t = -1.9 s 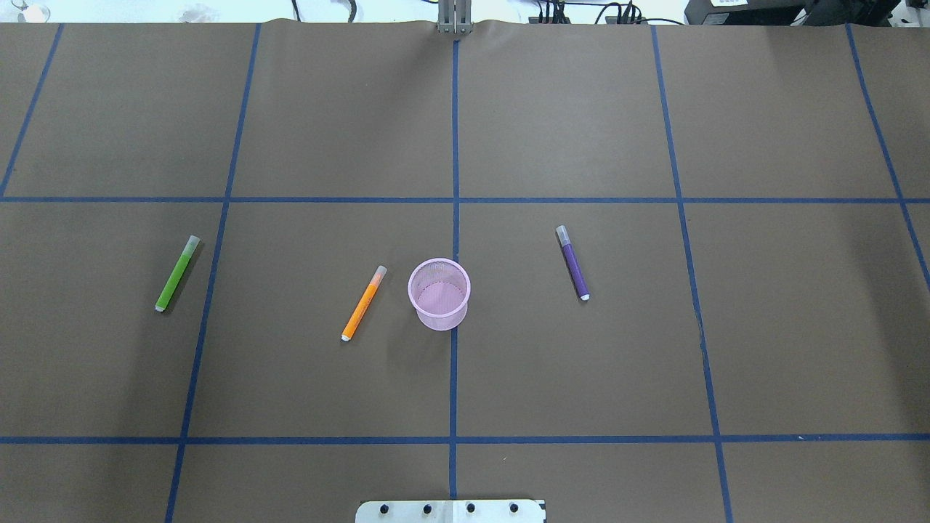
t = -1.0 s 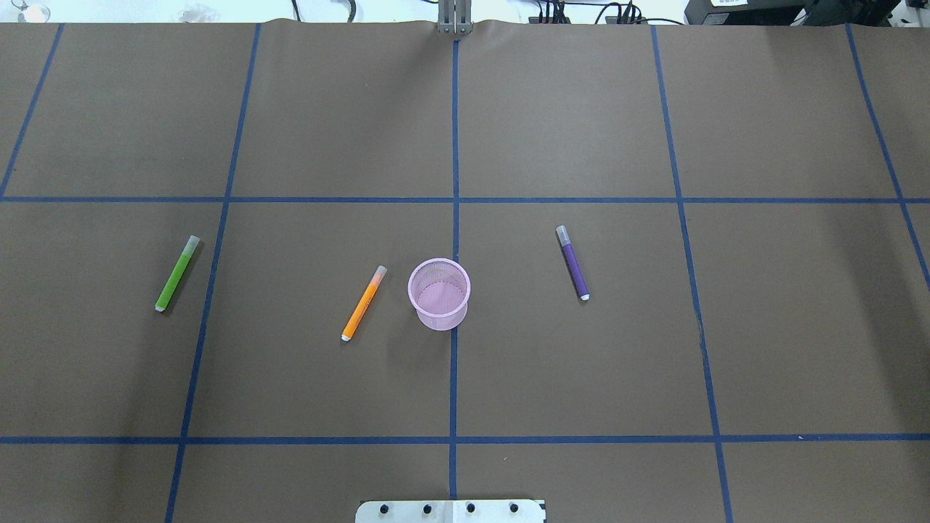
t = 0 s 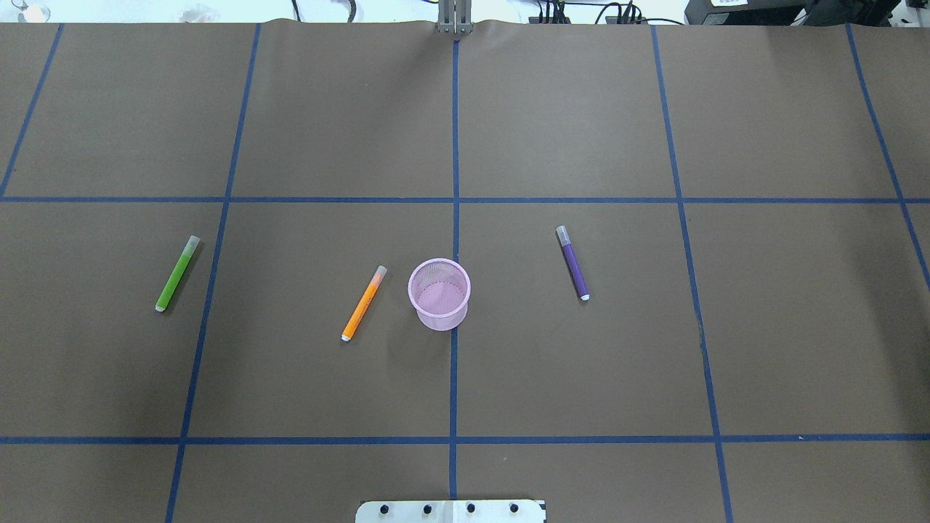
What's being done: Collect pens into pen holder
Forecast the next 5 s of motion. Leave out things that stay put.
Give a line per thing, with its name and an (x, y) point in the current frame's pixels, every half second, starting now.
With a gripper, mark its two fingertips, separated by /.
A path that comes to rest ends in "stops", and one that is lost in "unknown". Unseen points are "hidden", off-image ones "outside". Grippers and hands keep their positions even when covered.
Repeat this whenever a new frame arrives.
yellow pen: hidden hidden hidden hidden hidden hidden hidden (910, 228) (797, 174) (660, 181) (542, 208)
robot's right gripper: outside outside outside outside outside outside outside (905, 214)/(914, 212) (781, 159)/(787, 156) (653, 155)/(660, 150) (514, 207)/(522, 201)

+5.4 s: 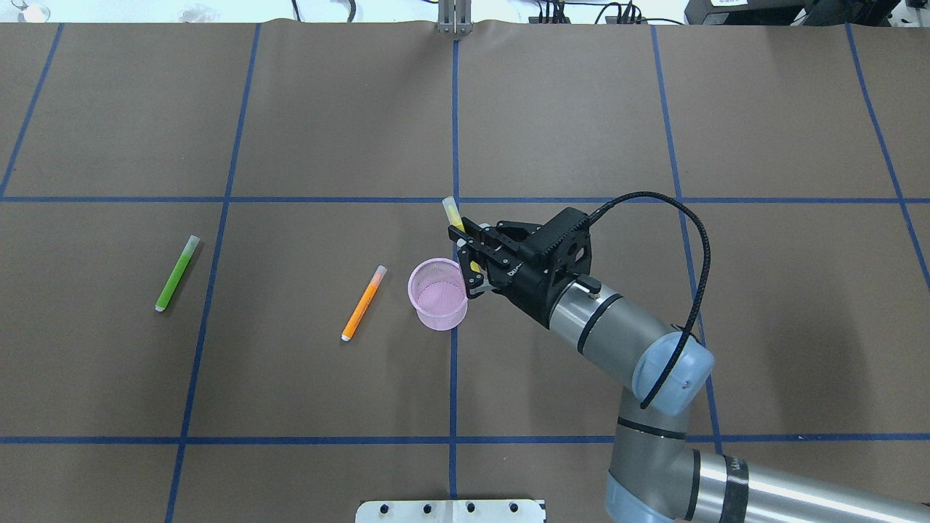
yellow pen: (464, 237) (434, 255) (431, 277) (440, 287) stops
robot's left gripper: outside outside outside outside outside/(0, 188) (36, 201)/(77, 221) (115, 236)/(160, 255) (152, 241)/(192, 259) (168, 246)/(196, 259) stops
robot's right gripper: (451, 230)/(460, 224) (423, 245)/(433, 239) (417, 249)/(438, 236) (393, 248)/(448, 218) (428, 204)/(487, 186) (564, 143)/(621, 138) (686, 137)/(740, 130) (740, 143)/(793, 131) (748, 145)/(801, 132) stops

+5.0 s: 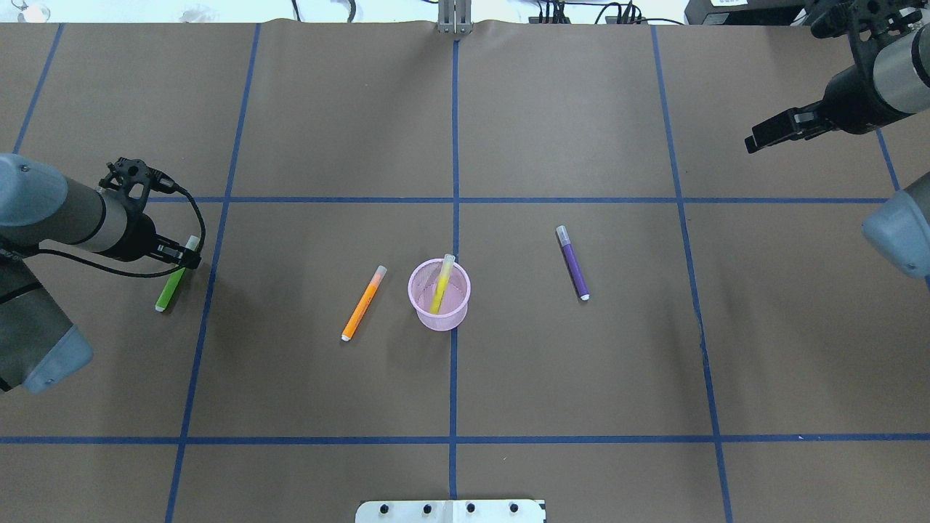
green pen: (177, 273) (177, 273) (180, 271) (223, 245) (266, 218) (319, 210) (396, 239) (444, 265) (446, 285) stops
robot's left gripper: (171, 253)/(196, 263) (174, 257)/(199, 266) (182, 260)/(193, 265) (202, 246)/(210, 250) (269, 198)/(275, 203) (377, 195)/(383, 203) (441, 240)/(447, 247) (449, 239)/(457, 248) (428, 222)/(460, 258) (397, 204)/(436, 240) (327, 214)/(377, 248)
robot's right gripper: (750, 147)/(803, 134) (751, 148)/(804, 135) (751, 148)/(804, 136) (751, 148)/(804, 135) (751, 148)/(804, 135) (751, 146)/(804, 133) (750, 145)/(804, 132) (750, 145)/(804, 131) (749, 143)/(802, 130) (740, 144)/(794, 135) (696, 165)/(751, 161)

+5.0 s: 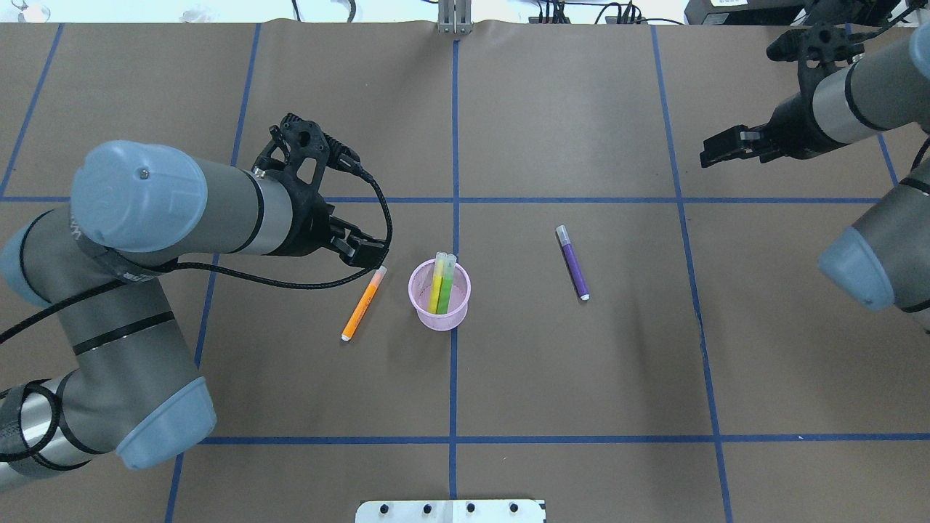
purple pen: (573, 263) (573, 263) (573, 263) (573, 263) (573, 263) (573, 263) (571, 258) (557, 236) (542, 214) (520, 208) (488, 222)
robot's left gripper: (332, 214)/(381, 247) (296, 221)/(348, 253) (295, 219)/(348, 251) (297, 220)/(351, 252) (299, 224)/(352, 256) (300, 225)/(354, 256) (301, 225)/(354, 256) (301, 225)/(354, 256) (300, 227)/(352, 257) (295, 226)/(345, 259) (286, 218)/(333, 255)
robot's right gripper: (702, 163)/(756, 158) (621, 204)/(675, 199) (566, 242)/(618, 232) (552, 250)/(599, 236) (552, 254)/(586, 244) (556, 254)/(579, 246) (562, 251)/(572, 248) (556, 247)/(565, 245) (537, 198)/(547, 197) (489, 173)/(500, 174) (469, 203)/(481, 204)

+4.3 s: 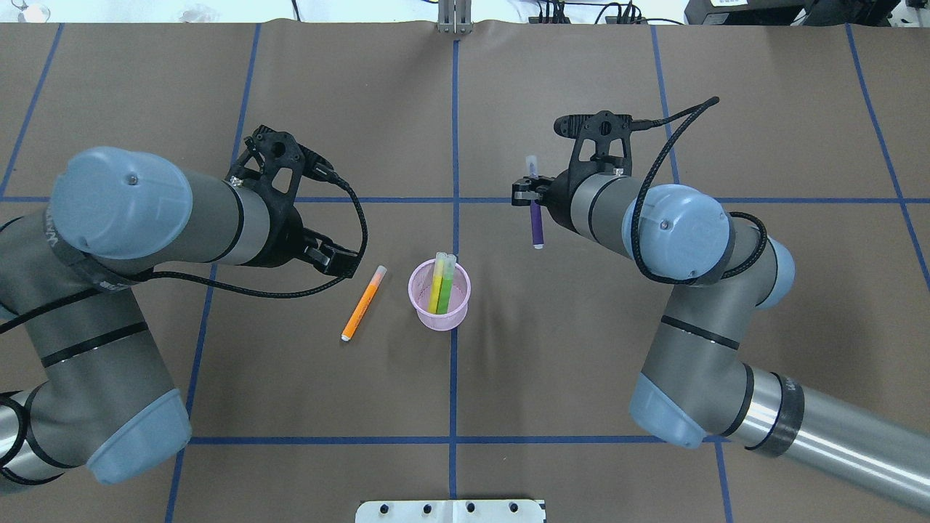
purple pen: (535, 202) (503, 216) (470, 230) (453, 241) hidden (449, 302) stops
robot's left gripper: (299, 228)/(350, 259) (289, 221)/(337, 257) (283, 216)/(331, 252) (282, 215)/(330, 251) (283, 215)/(330, 251) (283, 219)/(331, 254) (289, 230)/(339, 255) (319, 244)/(364, 265) (345, 274)/(374, 289) (354, 282)/(380, 296) (362, 283)/(384, 295)
robot's right gripper: (510, 176)/(521, 176) (475, 185)/(486, 187) (457, 218)/(469, 219) (446, 228)/(457, 228) (430, 228)/(464, 230) (418, 210)/(480, 213) (496, 167)/(555, 170) (593, 135)/(652, 131) (629, 132)/(687, 124) stops

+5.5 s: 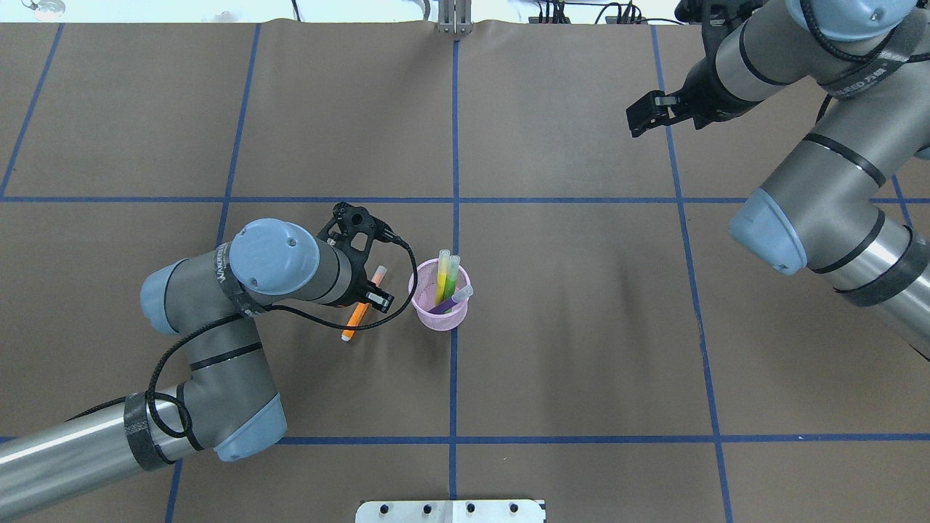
orange pen: (363, 304) (365, 300) (375, 276) (411, 250) (430, 236) (434, 235) (443, 255) (441, 300) (440, 308) stops
robot's left gripper: (361, 286)/(381, 298) (368, 290)/(376, 295) (377, 260)/(385, 265) (425, 222)/(433, 228) (436, 221)/(441, 227) (439, 219)/(444, 226) (448, 227)/(455, 236) (436, 221)/(461, 256) (402, 198)/(433, 232) (268, 147)/(310, 174) (41, 125)/(80, 164)
robot's right gripper: (635, 131)/(693, 124) (635, 132)/(693, 124) (635, 131)/(693, 123) (635, 131)/(693, 123) (636, 129)/(694, 121) (636, 127)/(695, 120) (637, 128)/(695, 120) (638, 127)/(696, 119) (679, 114)/(737, 105) (804, 134)/(860, 116) outside

